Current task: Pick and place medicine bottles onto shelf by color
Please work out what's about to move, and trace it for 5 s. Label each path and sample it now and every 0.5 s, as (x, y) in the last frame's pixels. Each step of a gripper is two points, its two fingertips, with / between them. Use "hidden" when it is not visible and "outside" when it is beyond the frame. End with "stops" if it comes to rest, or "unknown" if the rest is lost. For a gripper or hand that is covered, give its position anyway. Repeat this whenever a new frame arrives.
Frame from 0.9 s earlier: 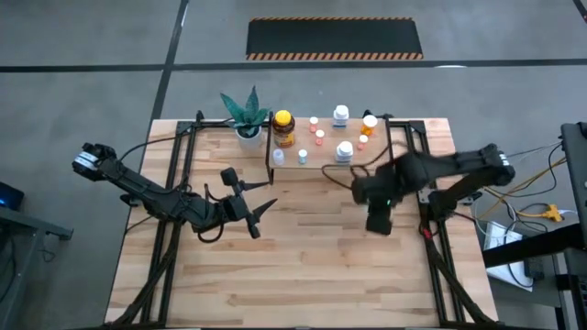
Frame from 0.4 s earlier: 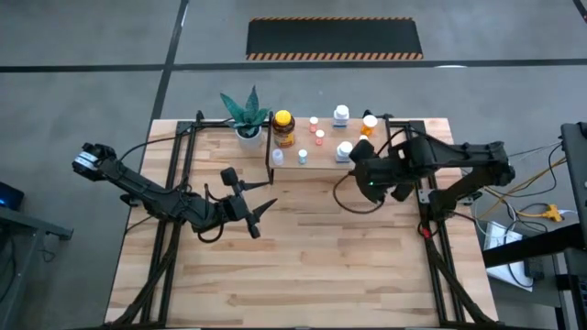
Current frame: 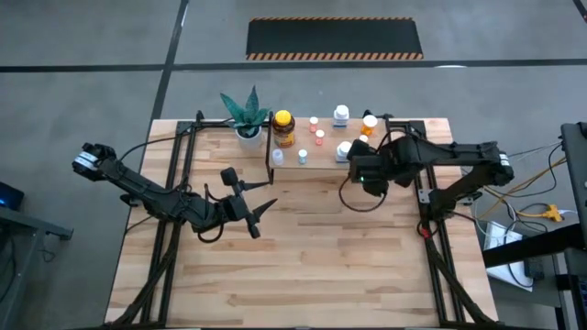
small teal bottle with white cap: (363, 176) hidden hidden hidden hidden hidden hidden hidden hidden (373, 153) (373, 153)
robot's left gripper: (270, 183)/(276, 198) (270, 183)/(276, 198) (270, 183)/(276, 198) (270, 183)/(276, 198) (270, 183)/(276, 198) (270, 183)/(276, 198) (270, 183)/(276, 198) (270, 183)/(276, 198) (271, 183)/(276, 198) (272, 185)/(277, 200) (284, 195)/(289, 210)
robot's right gripper: (375, 163)/(369, 161) (379, 159)/(374, 154) (382, 157)/(377, 152) (380, 157)/(375, 152) (378, 158)/(373, 153) (378, 158)/(373, 153) (378, 157)/(373, 151) (377, 155)/(371, 147) (367, 171)/(366, 166) (331, 218)/(331, 218) (333, 212)/(333, 212)

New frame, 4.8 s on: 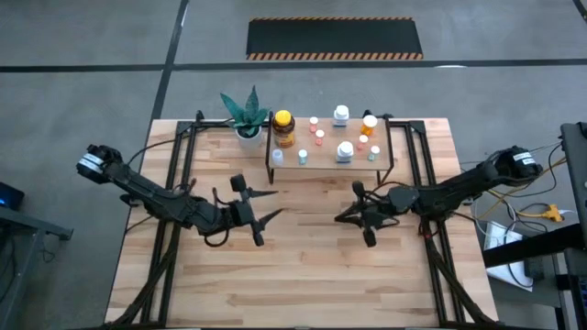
robot's left gripper: (277, 192)/(282, 207) (287, 198)/(292, 213) (280, 191)/(283, 200) (251, 191)/(251, 191) (238, 190)/(238, 190) (239, 190)/(239, 190) (239, 191)/(239, 191) (244, 195)/(244, 195) (250, 202)/(250, 202) (251, 209)/(251, 209) (252, 213)/(252, 213)
robot's right gripper: (334, 219)/(334, 219) (337, 204)/(337, 204) (346, 199)/(346, 199) (356, 196)/(356, 195) (363, 193)/(363, 193) (371, 193)/(371, 193) (384, 196)/(384, 196) (380, 197)/(380, 197) stops

